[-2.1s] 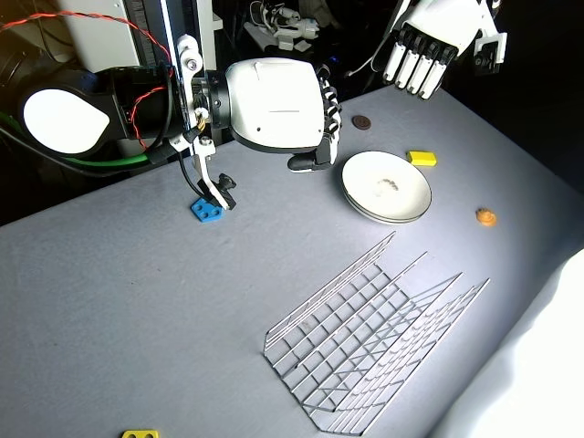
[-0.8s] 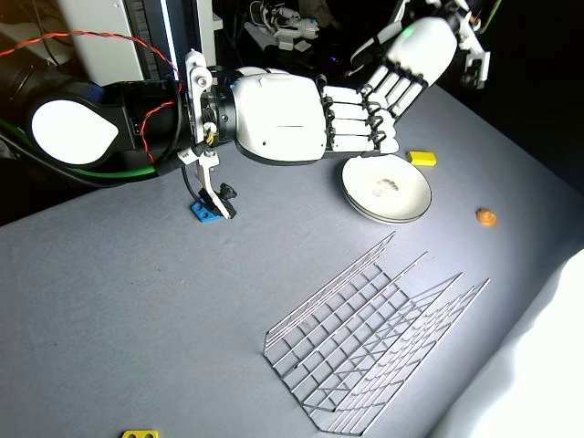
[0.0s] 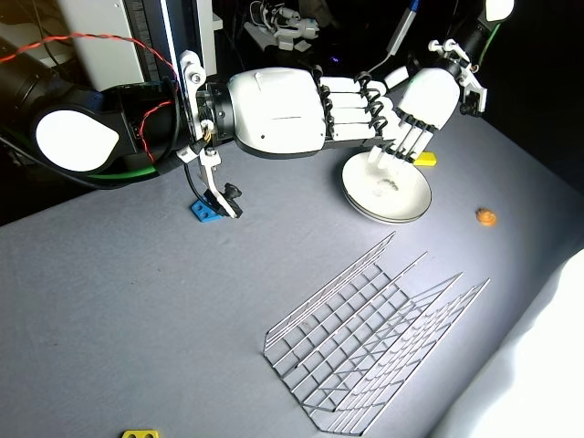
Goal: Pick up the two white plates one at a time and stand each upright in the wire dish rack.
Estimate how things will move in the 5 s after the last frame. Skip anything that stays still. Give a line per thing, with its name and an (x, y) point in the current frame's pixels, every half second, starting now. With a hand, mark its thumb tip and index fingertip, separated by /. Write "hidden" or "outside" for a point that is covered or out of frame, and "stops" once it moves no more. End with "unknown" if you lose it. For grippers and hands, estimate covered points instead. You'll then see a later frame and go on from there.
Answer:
white plate: (387, 185) (387, 185) (387, 185) (387, 185) (383, 188) (380, 193) stops
left robot hand: (306, 91)/(390, 104) (304, 102)/(385, 105) (303, 113)/(381, 105) (301, 123)/(376, 106) (297, 134)/(369, 108) (297, 154)/(372, 121) (300, 186)/(380, 145) (315, 215)/(385, 178) (334, 218)/(397, 183) (343, 213)/(389, 185) (348, 202)/(377, 182)
right robot hand: (367, 96)/(370, 162) (368, 100)/(374, 165) (369, 104)/(378, 168) (370, 109)/(382, 171) (364, 112)/(374, 174) (356, 116)/(362, 180) (346, 120)/(355, 183) (345, 122)/(355, 183) (343, 123)/(354, 183) (343, 123)/(354, 183) (345, 120)/(358, 180)

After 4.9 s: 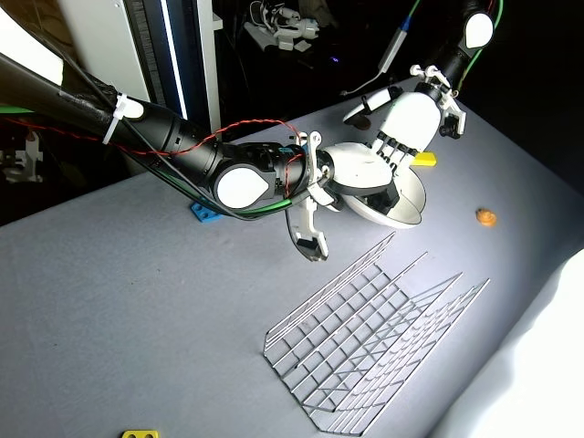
white plate: (379, 194) (378, 193) (376, 191) (372, 186) (370, 179) (370, 169) (374, 159) (380, 168) (397, 187) (413, 220) (421, 250)
left robot hand: (348, 203)/(377, 183) (349, 198)/(377, 180) (349, 195)/(375, 177) (348, 192)/(376, 168) (350, 183)/(379, 158) (355, 165)/(388, 142) (359, 141)/(401, 129) (362, 143)/(408, 137) (378, 155)/(430, 158) (395, 178)/(454, 196) (404, 205)/(461, 235)
right robot hand: (344, 121)/(356, 183) (350, 116)/(369, 170) (368, 112)/(385, 171) (384, 110)/(405, 170) (383, 107)/(407, 167) (383, 104)/(410, 164) (387, 102)/(412, 165) (387, 103)/(412, 167) (382, 109)/(407, 171) (377, 118)/(401, 173) (374, 122)/(398, 174)

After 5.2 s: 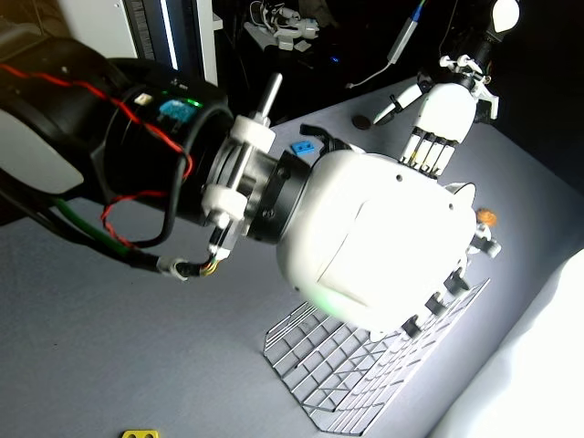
white plate: (422, 262) (415, 281) (408, 298) (402, 313) (390, 331) (381, 342) (378, 347) (381, 347) (376, 350) stops
left robot hand: (406, 217)/(459, 251) (402, 236)/(444, 265) (402, 250)/(430, 278) (401, 264)/(427, 294) (394, 281)/(416, 313) (389, 294)/(407, 330) (389, 300)/(406, 337) (393, 300)/(409, 338) (404, 297)/(435, 342) (427, 288)/(482, 362) (422, 236)/(525, 271)
right robot hand: (374, 123)/(398, 174) (378, 123)/(398, 182) stops

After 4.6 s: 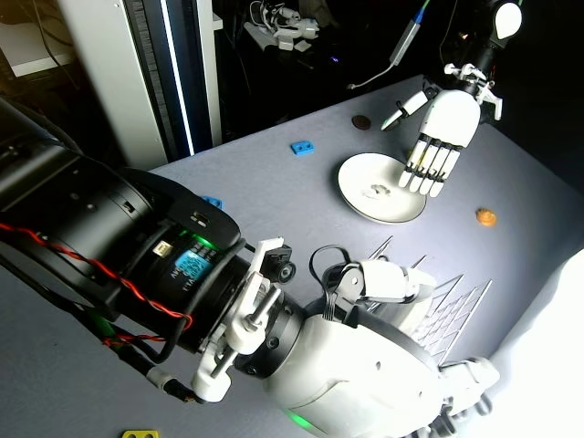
white plate: (382, 188) hidden hidden (399, 189) (399, 190) (399, 190) (398, 189) (397, 188) (393, 189) (387, 192) (381, 195)
left robot hand: (433, 286)/(492, 367) (419, 224)/(533, 247) (381, 181)/(511, 157) (349, 185)/(443, 147) (351, 199)/(422, 163) (358, 205)/(415, 176) (364, 201)/(402, 176) (367, 194)/(396, 173) (365, 193)/(393, 173) (359, 193)/(388, 173) (353, 193)/(384, 173)
right robot hand: (382, 129)/(401, 186) (381, 129)/(400, 185) (380, 128)/(399, 186) (379, 127)/(399, 187) (378, 128)/(399, 187) (378, 129)/(399, 187) (377, 129)/(399, 187) (378, 128)/(399, 187) (381, 125)/(405, 185) (388, 121)/(415, 181) (395, 117)/(425, 177)

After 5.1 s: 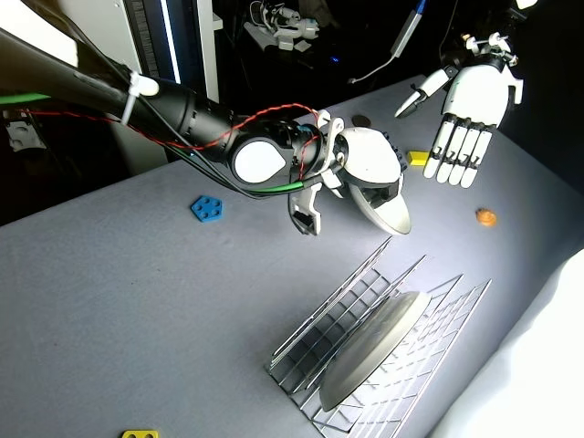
white plate: (380, 195) (368, 191) (357, 173) (368, 165) (385, 163) (406, 177) (411, 194) (406, 209) (400, 228) (395, 246) (388, 264)
left robot hand: (352, 193)/(383, 173) (345, 180)/(379, 163) (342, 159)/(380, 143) (353, 143)/(397, 133) (368, 135)/(417, 134) (387, 141)/(439, 153) (394, 155)/(443, 173) (394, 169)/(437, 188) (395, 185)/(432, 207) (397, 202)/(426, 226) (394, 219)/(420, 243)
right robot hand: (396, 116)/(427, 176) (397, 115)/(429, 175) (400, 114)/(434, 174) (408, 111)/(439, 175) (411, 109)/(441, 175) (410, 111)/(440, 176) (407, 113)/(439, 177) (404, 116)/(437, 177) stops

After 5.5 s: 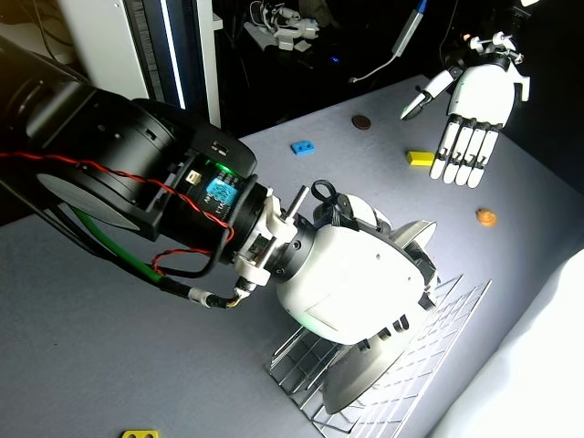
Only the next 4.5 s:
white plate: (380, 352) (387, 351) (391, 354) (399, 366) stops
white plate: (381, 278) (375, 283) (372, 289) (378, 295) stops
wire dish rack: (375, 343) (375, 343) (375, 343) (384, 351) (386, 353) stops
left robot hand: (391, 235)/(413, 258) (383, 241)/(405, 262) (381, 246)/(403, 268) (390, 245)/(429, 276) (400, 226)/(468, 274) (409, 205)/(509, 271) (412, 174)/(548, 248) (396, 142)/(557, 188) (361, 157)/(504, 164) (319, 173)/(456, 160)
right robot hand: (401, 119)/(434, 178) (401, 119)/(434, 178) (401, 119)/(434, 178) (401, 119)/(434, 178) (400, 118)/(432, 178) (399, 118)/(430, 177) (396, 117)/(427, 175) (388, 113)/(417, 169) (374, 107)/(396, 159) (367, 104)/(378, 153)

